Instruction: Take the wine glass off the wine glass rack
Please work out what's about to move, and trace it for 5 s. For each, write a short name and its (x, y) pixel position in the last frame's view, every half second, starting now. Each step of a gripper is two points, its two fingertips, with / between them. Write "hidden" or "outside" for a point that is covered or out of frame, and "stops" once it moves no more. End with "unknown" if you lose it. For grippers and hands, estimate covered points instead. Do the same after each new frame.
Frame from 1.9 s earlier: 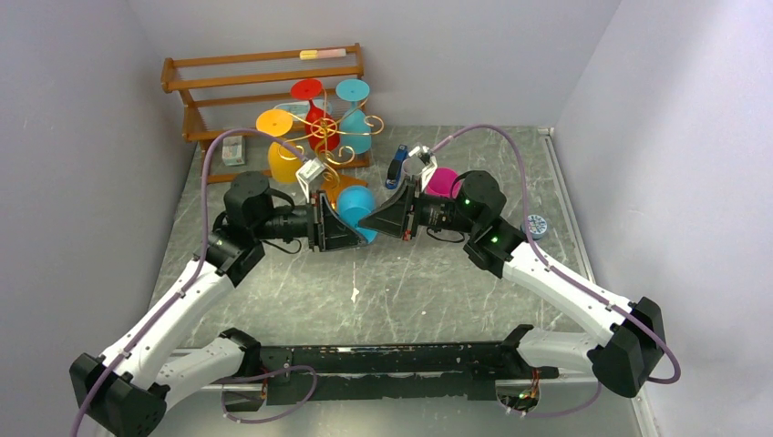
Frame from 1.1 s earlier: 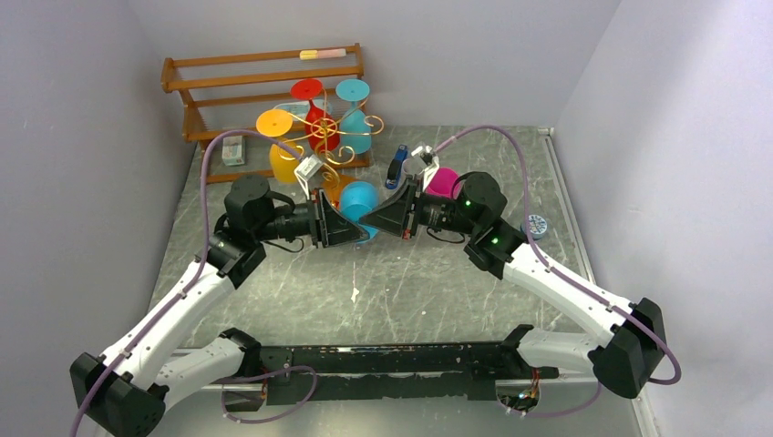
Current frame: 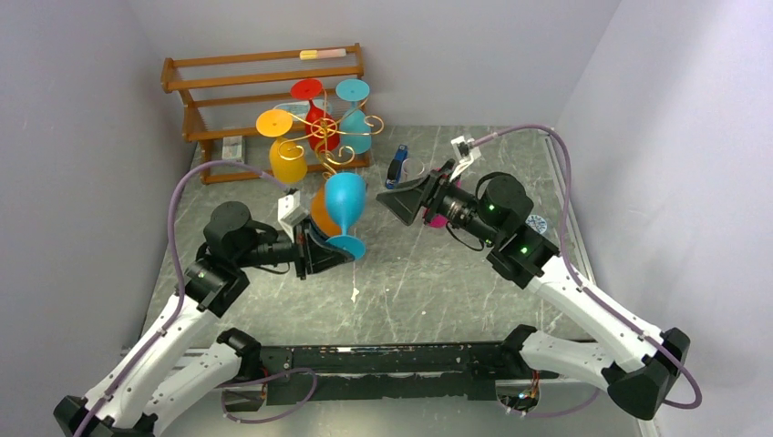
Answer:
blue wine glass: (345, 208) (351, 228) (357, 243) (361, 248) (361, 249) (361, 249) (361, 247) (359, 241) (383, 213) (401, 213) (411, 219)
robot's left gripper: (353, 256)/(353, 257) (346, 286)/(346, 287) (343, 296)/(343, 298) (343, 299)/(342, 300) (341, 301)/(341, 303) (341, 301)/(340, 302) (343, 290)/(336, 312) (344, 275)/(334, 318) (330, 243)/(338, 286) (326, 226)/(343, 262) (321, 212)/(345, 238)
robot's right gripper: (378, 194)/(395, 185) (402, 184)/(414, 183) (386, 206)/(388, 200) (365, 225)/(366, 220) (362, 235)/(361, 232) (360, 236)/(360, 235) (359, 234)/(359, 234) (358, 232)/(358, 231) (377, 202)/(378, 202) (401, 209)/(402, 208) (402, 218)/(403, 218)

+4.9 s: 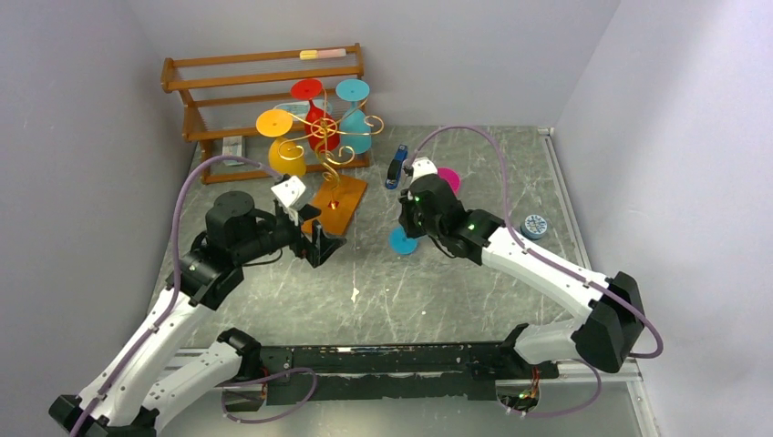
orange wine glass: (284, 151) (284, 151) (284, 151) (284, 151) (284, 151) (284, 151) (284, 151) (284, 151) (293, 139) (296, 137) (290, 145)
robot's left gripper: (323, 213)/(346, 240) (296, 204)/(328, 222) (272, 203)/(309, 210) (238, 188)/(276, 185) (229, 179)/(267, 171) (231, 156)/(267, 145) (233, 139)/(264, 127) (251, 135)/(265, 125) (260, 136)/(267, 131) stops
robot's right gripper: (401, 219)/(402, 219) (405, 223)/(406, 223) (404, 218)/(405, 218) (399, 215)/(400, 215) (392, 220)/(406, 217) (389, 208)/(415, 202) (398, 198)/(427, 194) (400, 199)/(428, 197) (396, 200)/(424, 198) (396, 205)/(424, 203) (395, 206)/(422, 204)

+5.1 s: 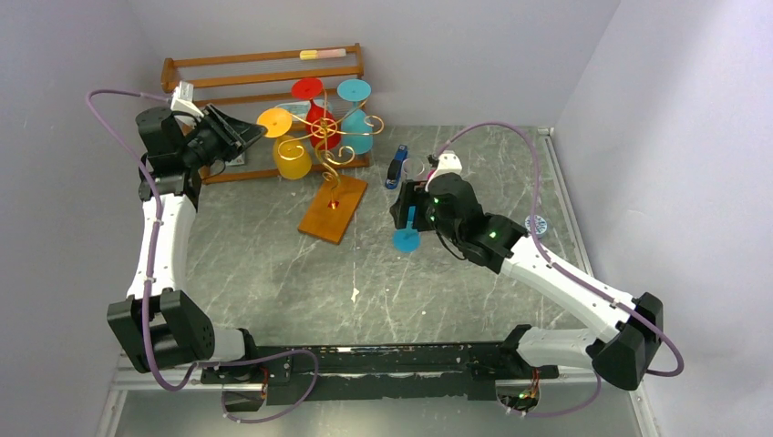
orange wine glass: (289, 147) (287, 152) (285, 150) (280, 145) (279, 143) (281, 143) (279, 141) (277, 139) (276, 135) (283, 133) (289, 135)
robot's left gripper: (260, 134)/(265, 129) (259, 132)/(263, 127) (260, 128)/(263, 125) (263, 124)/(264, 123) (265, 121)/(265, 121) (264, 121)/(264, 121) (258, 119)/(258, 119) (250, 116)/(250, 116) (249, 110)/(249, 109) (259, 107)/(259, 107) (273, 112)/(273, 111)

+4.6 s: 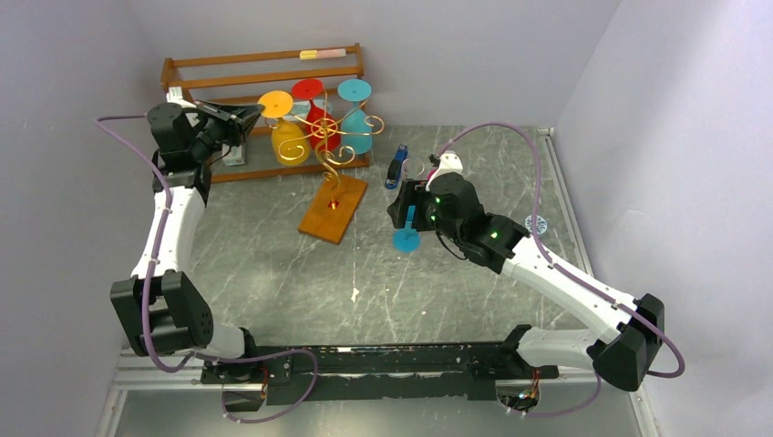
orange wine glass: (286, 133) (290, 136) (293, 140) (284, 148) (258, 161) (232, 174) (274, 202) (335, 229) (357, 225) (361, 226) (363, 225)
robot's left gripper: (264, 108)/(264, 108) (274, 112)/(274, 112) (277, 115)/(277, 115) (271, 122)/(271, 122) (250, 140)/(250, 140) (225, 145)/(226, 144) (278, 198)/(278, 197) (333, 219)/(333, 219) (351, 217)/(352, 217) stops
robot's right gripper: (390, 208)/(417, 207) (390, 208)/(417, 207) (389, 209)/(416, 207) (387, 210)/(414, 209) (388, 210)/(415, 209) (389, 210)/(417, 209) (382, 209)/(409, 207) (369, 201)/(390, 196) (370, 216)/(377, 211) (376, 225)/(377, 221) (369, 225)/(370, 222)

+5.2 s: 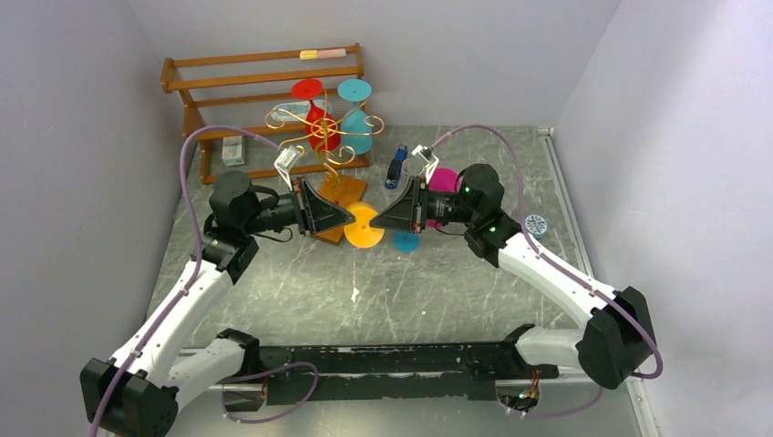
robot's left gripper: (354, 219)/(354, 219) (361, 234)/(364, 243) (369, 235)/(371, 238) (372, 231)/(372, 232) (372, 234)/(373, 234) (355, 262)/(355, 262) (347, 279)/(347, 280) (344, 276)/(344, 277) (352, 277)/(352, 277) (348, 272)/(348, 272) (344, 272)/(344, 272)
robot's right gripper: (370, 223)/(370, 223) (372, 215)/(372, 215) (371, 215)/(371, 215) (371, 215)/(371, 215) (371, 217)/(373, 213) (399, 185)/(407, 177) (400, 163)/(419, 157) (378, 192)/(388, 185) (368, 196)/(376, 190) (359, 210)/(364, 207) (357, 214)/(360, 212)

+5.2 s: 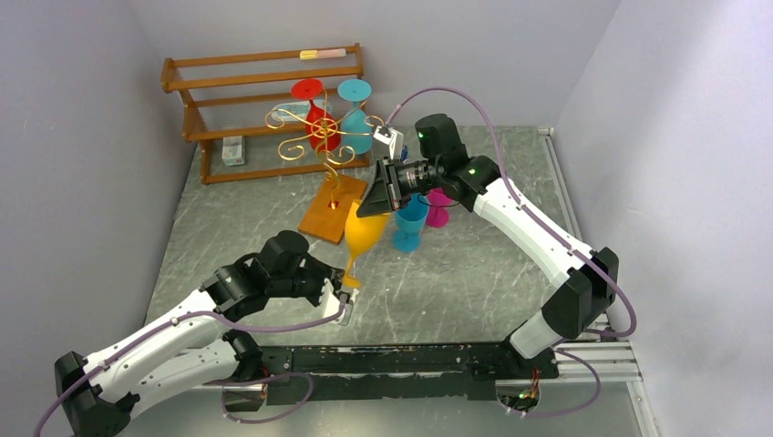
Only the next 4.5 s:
orange wine glass: (365, 235) (365, 237) (366, 239) (374, 247) (386, 254) (408, 244) (430, 234) (448, 226) stops
robot's left gripper: (344, 273)/(344, 274) (344, 273)/(343, 276) (348, 270)/(344, 288) (352, 263)/(346, 304) (340, 227)/(359, 264) (309, 215)/(342, 234) (312, 220)/(346, 236) (305, 219)/(339, 235) stops
robot's right gripper: (357, 215)/(358, 214) (356, 216)/(356, 215) (357, 220)/(357, 220) (364, 220)/(365, 220) (381, 252)/(381, 251) (437, 240)/(438, 240) (444, 226)/(445, 226) (439, 219)/(440, 219) stops

